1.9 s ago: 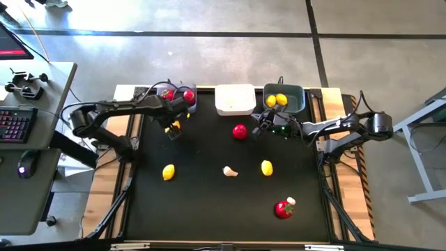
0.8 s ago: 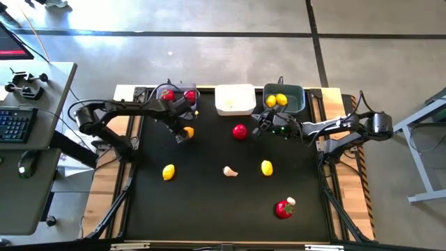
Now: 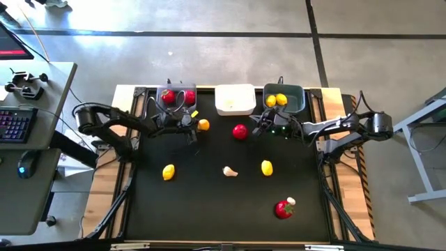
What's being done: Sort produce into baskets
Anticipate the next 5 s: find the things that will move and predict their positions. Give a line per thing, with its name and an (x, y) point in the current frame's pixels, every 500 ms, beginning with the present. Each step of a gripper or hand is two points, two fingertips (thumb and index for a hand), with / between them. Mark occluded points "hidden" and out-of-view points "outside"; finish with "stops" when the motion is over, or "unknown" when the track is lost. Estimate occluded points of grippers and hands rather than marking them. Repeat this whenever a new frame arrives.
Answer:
orange-yellow lemon: (203, 125) (207, 128) (213, 130) (225, 131) (231, 130) (235, 127) (241, 120) (247, 112) (273, 100) (287, 100) (291, 101)
left gripper: (203, 121)/(200, 130) (207, 125)/(204, 134) (213, 125)/(210, 135) (225, 126)/(223, 136) (230, 124)/(227, 136) stops
right gripper: (249, 116)/(250, 119) (249, 116)/(249, 119) (243, 119)/(243, 123) (234, 119)/(232, 131) (230, 120)/(229, 132) (230, 119)/(229, 130) (237, 113)/(236, 123) (244, 107)/(242, 116) (272, 96)/(271, 105) (286, 95)/(286, 105) (290, 96)/(290, 106)

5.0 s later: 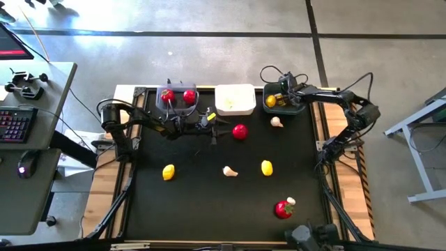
red tomato: (240, 132) (240, 132) (240, 132) (240, 132) (240, 132) (239, 131) (238, 131) (237, 130) (237, 130) (234, 128) (227, 128)
left gripper: (231, 123)/(229, 133) (231, 124)/(230, 133) (231, 125)/(230, 132) (231, 129)/(230, 134) (231, 132)/(230, 136) (229, 136)/(227, 139) (225, 139)/(224, 142) (225, 138)/(224, 142) (221, 134)/(220, 141) (217, 126)/(215, 139) (221, 123)/(220, 138)
right gripper: (290, 96)/(290, 106) (290, 93)/(290, 108) (275, 89)/(274, 100) (265, 103)/(262, 114) (255, 117)/(251, 128) (245, 124)/(241, 137) (239, 123)/(235, 138) (238, 123)/(235, 138) (238, 123)/(235, 136) (234, 121)/(231, 133) (228, 120)/(225, 130)

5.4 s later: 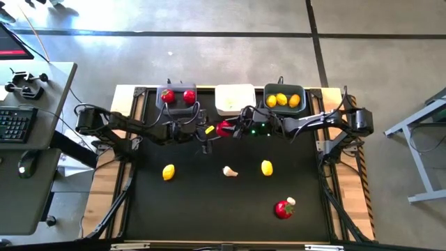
red tomato: (224, 129) (223, 131) (220, 127) (203, 108) (181, 100) (176, 100) (176, 100) (176, 101) (176, 102) hidden hidden
left gripper: (224, 122)/(222, 138) (223, 124)/(221, 139) (220, 120)/(218, 134) (204, 101)/(201, 115) (184, 94)/(180, 107) (179, 93)/(176, 107) (181, 93)/(178, 107) (184, 93)/(181, 108) (186, 93)/(183, 109) (195, 101)/(193, 114) (200, 111)/(199, 121)
right gripper: (226, 121)/(222, 130) (225, 120)/(222, 130) (229, 113)/(226, 124) (238, 107)/(233, 117) (241, 107)/(234, 116) (241, 107)/(234, 116) (241, 107)/(235, 117) (242, 108)/(235, 117) (242, 109)/(235, 118) (251, 115)/(246, 126) (260, 118)/(256, 129)

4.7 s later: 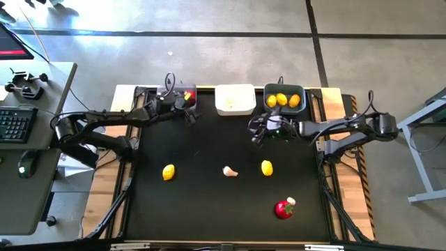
white garlic bulb: hidden hidden hidden hidden hidden (266, 127) hidden hidden hidden hidden (223, 102)
left gripper: (199, 105)/(197, 117) (202, 114)/(201, 124) (205, 123)/(204, 131) (205, 125)/(205, 130) (206, 125)/(205, 129) stops
right gripper: (255, 119)/(251, 130) (264, 117)/(259, 129) (273, 116)/(268, 128) (275, 117)/(270, 128) (275, 120)/(272, 128) (270, 122)/(267, 131) (249, 112)/(248, 117) (230, 98)/(229, 104) (225, 96)/(224, 103) (224, 94)/(223, 105) (226, 96)/(224, 107)
human hand on the right: outside outside outside outside outside outside outside (251, 248)/(252, 238) (248, 244)/(247, 231) (246, 243)/(244, 230) outside

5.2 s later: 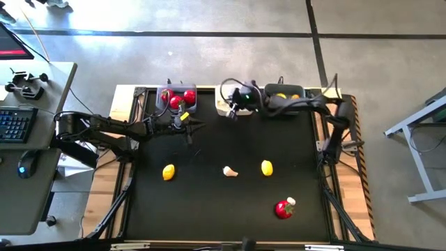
yellow lemon: (267, 168) (267, 168) hidden hidden hidden hidden (281, 101) (281, 101) (282, 102) (283, 105) hidden
right gripper: (226, 97)/(225, 108) (243, 123)/(241, 132) (260, 149)/(261, 162) (264, 160)/(267, 174) (263, 161)/(267, 173) (265, 144)/(269, 155) (276, 104)/(278, 115) (279, 96)/(281, 107) (280, 97)/(282, 108) (280, 98)/(282, 110) (274, 97)/(275, 110)

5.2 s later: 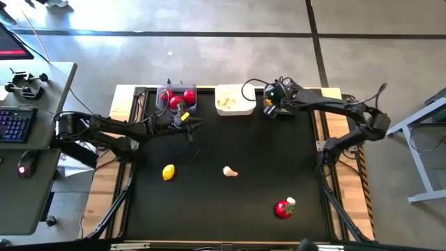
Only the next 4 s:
left gripper: (204, 120)/(203, 124) (204, 121)/(203, 125) (210, 132)/(208, 137) (224, 152)/(218, 159) (230, 164)/(222, 172) (230, 167)/(222, 176) (229, 168)/(223, 176) (229, 168)/(224, 176) (230, 161)/(225, 168)
right gripper: (271, 96)/(272, 109) (254, 109)/(254, 121) (247, 121)/(251, 128) stops

